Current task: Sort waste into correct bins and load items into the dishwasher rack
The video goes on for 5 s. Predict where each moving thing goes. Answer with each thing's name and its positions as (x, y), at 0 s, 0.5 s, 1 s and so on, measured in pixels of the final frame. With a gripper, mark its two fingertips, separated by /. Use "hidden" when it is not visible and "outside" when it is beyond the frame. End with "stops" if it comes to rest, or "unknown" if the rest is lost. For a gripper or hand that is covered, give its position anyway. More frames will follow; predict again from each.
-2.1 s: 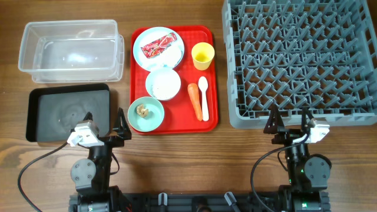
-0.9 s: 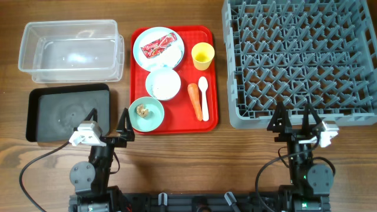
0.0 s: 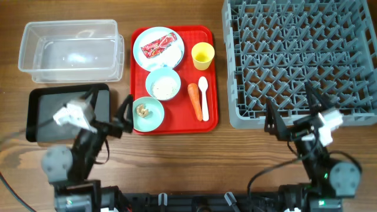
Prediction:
red candy wrapper: (159, 45) (159, 45) (159, 45) (159, 45) (159, 45) (160, 46) (160, 46) hidden (77, 57) stops
crumpled white napkin: (170, 57) (170, 57) (170, 57) (170, 57) (170, 57) hidden hidden hidden hidden (101, 57) (101, 57)
robot's left gripper: (97, 85)/(129, 93) (115, 51)/(144, 53) (136, 49)/(163, 51) (150, 44)/(173, 52) (156, 47)/(176, 56) (166, 50)/(167, 50) (165, 43)/(165, 43) (133, 17)/(133, 17) (80, 40)/(83, 39) (69, 48)/(95, 37) (116, 49)/(141, 45)
robot's right gripper: (267, 98)/(304, 85) (256, 74)/(288, 62) (253, 76)/(283, 66) (252, 78)/(281, 68) (251, 78)/(280, 69) stops

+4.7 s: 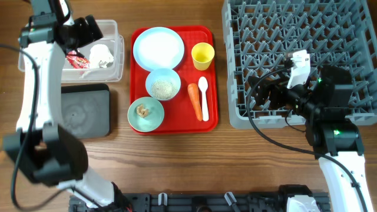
light blue bowl: (163, 84) (163, 84) (163, 84) (163, 84) (163, 84) (163, 84) (163, 84) (163, 83) (163, 81) (163, 79) (131, 85)
white rice: (163, 88) (163, 88) (163, 88) (163, 88) (163, 88) (163, 88) (163, 88) (163, 88) (163, 87) (163, 84) (131, 89)
robot's left gripper: (74, 41)/(100, 30) (150, 65)/(171, 67) (174, 87)/(188, 91) (177, 92)/(185, 95) (178, 91)/(184, 93) (181, 88)/(181, 88) (180, 87)/(183, 88) (180, 86)/(185, 88) (181, 87)/(181, 87) (180, 82)/(180, 82) (148, 80)/(148, 80)

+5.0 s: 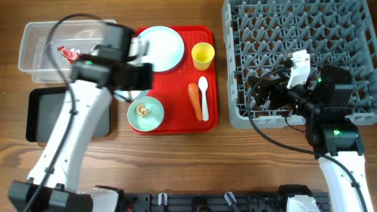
light blue bowl: (131, 85) (89, 103) (76, 105) (78, 102) (78, 96) (80, 95) (81, 96) hidden hidden (167, 79) (170, 83)
white rice: (131, 89) (83, 109) (73, 113) (73, 121) (78, 120) (80, 118) (81, 117) (81, 115) stops
robot's left gripper: (148, 80)/(148, 80) (99, 91)/(99, 91) (78, 93)/(78, 93) (75, 91)/(75, 91) (72, 87)/(72, 87) (71, 86)/(71, 86) (72, 87)/(72, 87) (129, 57)/(129, 57) (187, 80)/(187, 80) (173, 83)/(181, 86) (160, 88)/(176, 90)

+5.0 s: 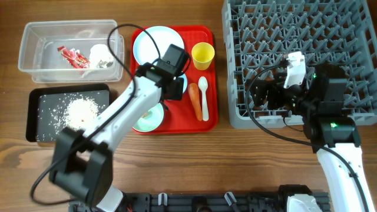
mint green bowl: (145, 114) (145, 114) (145, 114) (141, 112) (118, 104) (96, 95) (80, 91) (77, 88) (79, 88) (77, 81) (101, 84)
brown food scrap: (142, 110) hidden hidden hidden hidden (85, 95) hidden hidden (78, 104) (79, 109) (79, 114)
robot's left gripper: (160, 88)/(176, 90) (155, 108)/(174, 110) (160, 120)/(169, 120) (163, 118)/(164, 118) (159, 105)/(159, 105) (111, 83)/(111, 83) (81, 76)/(81, 76) (74, 76)/(74, 76) (72, 75)/(72, 75) (73, 78)/(73, 78) (111, 62)/(111, 62)

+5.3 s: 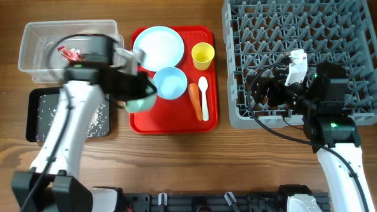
mint green bowl: (139, 96) (145, 105) (150, 113) stops
robot's left gripper: (156, 92)/(156, 92) (164, 108)/(164, 108) (158, 112)/(167, 112) (158, 107)/(173, 108) (163, 71)/(185, 75) (173, 70)/(193, 73) (165, 48)/(185, 52) (178, 46)/(195, 49) (192, 54)/(204, 57) (197, 56)/(197, 56) (194, 42)/(194, 42)
robot's right gripper: (248, 77)/(275, 71) (248, 78)/(275, 73) (248, 79)/(275, 74) (248, 79)/(275, 74) (248, 78)/(275, 73) (248, 76)/(275, 72) (247, 75)/(274, 72) (247, 75)/(272, 73) (247, 75)/(272, 73) (247, 75)/(272, 73) (239, 68)/(261, 59)

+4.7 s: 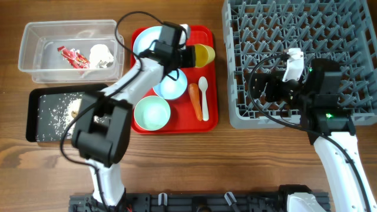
yellow cup: (202, 55) (203, 45) (203, 52) (217, 61) (218, 60) (218, 59) (225, 56) (243, 51) (258, 55) (268, 64) (276, 76)
robot's left gripper: (193, 55)/(193, 55) (196, 47)/(196, 47) (200, 56)/(200, 56) (213, 64)/(213, 64) (214, 63)/(214, 63) (214, 63)/(214, 63) (212, 62)/(212, 61) (201, 54)/(201, 53) (189, 45)/(192, 44) (162, 58)/(168, 55) (154, 59)/(162, 55)
robot's right gripper: (246, 74)/(272, 71) (236, 69)/(256, 54) (220, 78)/(233, 51) (213, 72)/(223, 48) (213, 72)/(222, 50) (214, 72)/(220, 54) (216, 71)/(222, 52) (243, 62)/(250, 46) (250, 58)/(258, 49) (254, 67)/(267, 65) (275, 78)/(294, 80)

